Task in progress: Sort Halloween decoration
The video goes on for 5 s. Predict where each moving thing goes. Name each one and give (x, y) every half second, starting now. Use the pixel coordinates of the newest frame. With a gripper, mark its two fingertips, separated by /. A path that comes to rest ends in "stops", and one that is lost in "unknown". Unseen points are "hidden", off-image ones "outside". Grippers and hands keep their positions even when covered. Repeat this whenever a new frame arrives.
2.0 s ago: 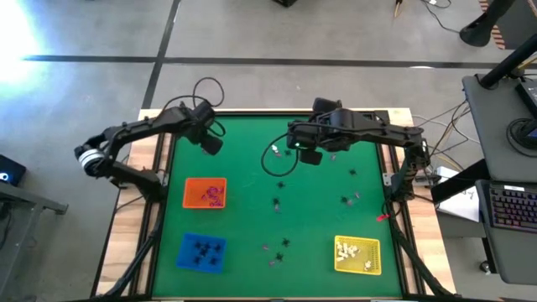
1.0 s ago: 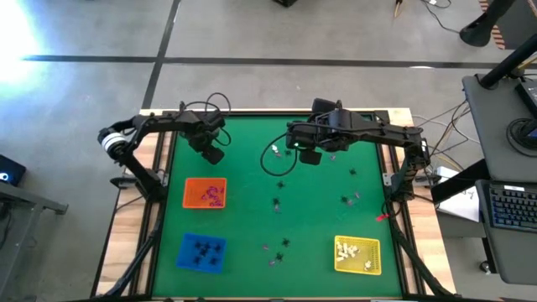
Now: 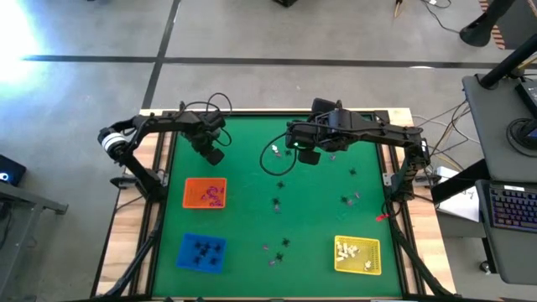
robot's left gripper: (205, 153)/(205, 153) (201, 152)/(201, 152) (200, 175)/(200, 175) (200, 194)/(200, 194) (199, 194)/(199, 195) (203, 190)/(203, 194) (212, 182)/(212, 187) (211, 182)/(211, 186) (207, 183)/(206, 188) stops
robot's right gripper: (308, 129)/(309, 126) (308, 129)/(309, 126) (309, 125)/(310, 122) (310, 126)/(311, 123) (304, 148)/(306, 146) (303, 171)/(304, 169) (301, 193)/(303, 190) (283, 202)/(284, 200) (267, 201)/(268, 198) (276, 184)/(280, 177) (288, 147)/(293, 142)

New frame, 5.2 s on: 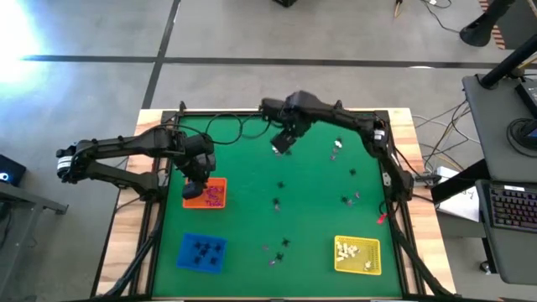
small white skull decoration: (338, 144) (338, 144) (338, 144) (338, 144) (338, 144) (338, 145) (338, 144) (341, 164) hidden hidden hidden
robot's right gripper: (293, 138)/(298, 134) (311, 137)/(316, 132) (325, 142)/(331, 138) (333, 144)/(339, 142) (335, 143)/(340, 141) (337, 144)/(337, 144) (337, 142)/(338, 141) (338, 160)/(339, 160) (341, 198)/(341, 198) (348, 235)/(349, 234) (352, 247)/(353, 247)

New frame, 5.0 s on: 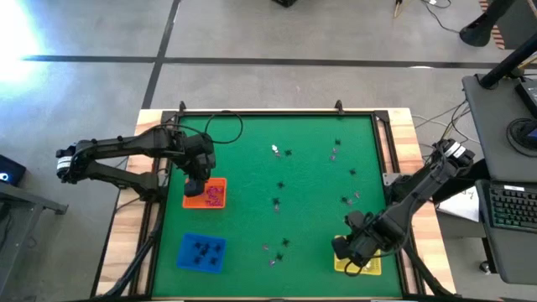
robot's right gripper: (352, 247)/(353, 247) (353, 248)/(353, 248) (353, 250)/(353, 250) (353, 251)/(353, 251) (352, 251)/(356, 250) (350, 252)/(356, 249) (342, 253)/(348, 252) (327, 252)/(331, 251) (326, 251)/(330, 250) (323, 246)/(326, 244) (317, 229)/(321, 227)

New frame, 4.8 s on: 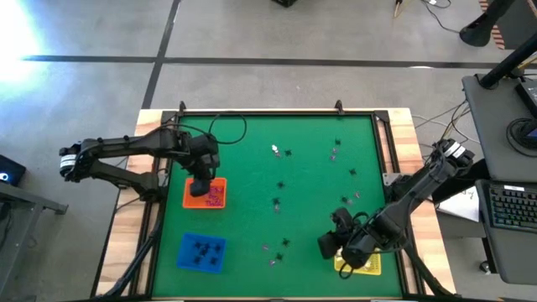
robot's left gripper: (211, 177)/(211, 181) (214, 177)/(215, 181) (219, 174)/(221, 178) (228, 166)/(230, 171) (233, 159)/(234, 164) (242, 152)/(243, 157) (231, 155)/(233, 160) (231, 157)/(232, 161) (227, 160)/(229, 166) stops
robot's right gripper: (320, 240)/(324, 238) (312, 220)/(316, 217) (312, 217)/(316, 212) (311, 214)/(315, 209) (310, 212)/(314, 206) (310, 210)/(313, 205) (309, 206)/(313, 200) (308, 202)/(312, 197) (307, 198)/(311, 194) (304, 187)/(309, 183) (303, 183)/(308, 179)

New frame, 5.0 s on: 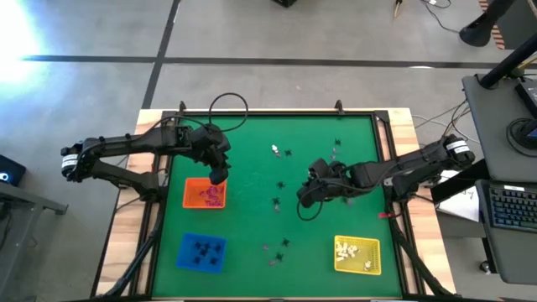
robot's left gripper: (228, 159)/(231, 166) (225, 161)/(227, 168) (243, 168)/(244, 175) (259, 181)/(260, 189) (266, 198)/(267, 205) (271, 206)/(271, 213) (279, 207)/(279, 214) (276, 210)/(276, 213) (276, 212)/(276, 212) (262, 208)/(262, 208) (236, 198)/(236, 198)

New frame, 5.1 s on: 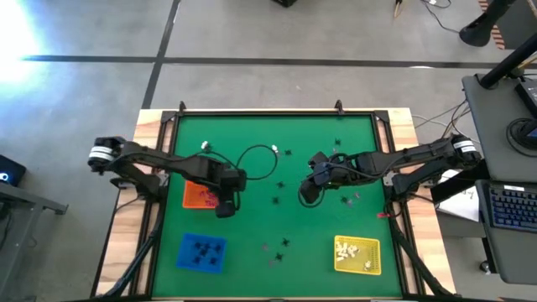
robot's left gripper: (233, 197)/(233, 197) (210, 192)/(210, 192) (215, 190)/(215, 190) (216, 189)/(216, 191) (217, 188)/(218, 192) (221, 178)/(223, 183) (211, 163)/(212, 168) (201, 148)/(202, 152) (198, 143)/(200, 148) stops
robot's right gripper: (302, 182)/(306, 178) (302, 182)/(306, 178) (302, 182)/(306, 178) (302, 182)/(306, 178) (302, 182)/(306, 178) (302, 182)/(306, 178) (297, 173)/(302, 169) (295, 159)/(300, 156) (279, 144)/(284, 142) (273, 142)/(278, 140) (273, 149)/(278, 147)

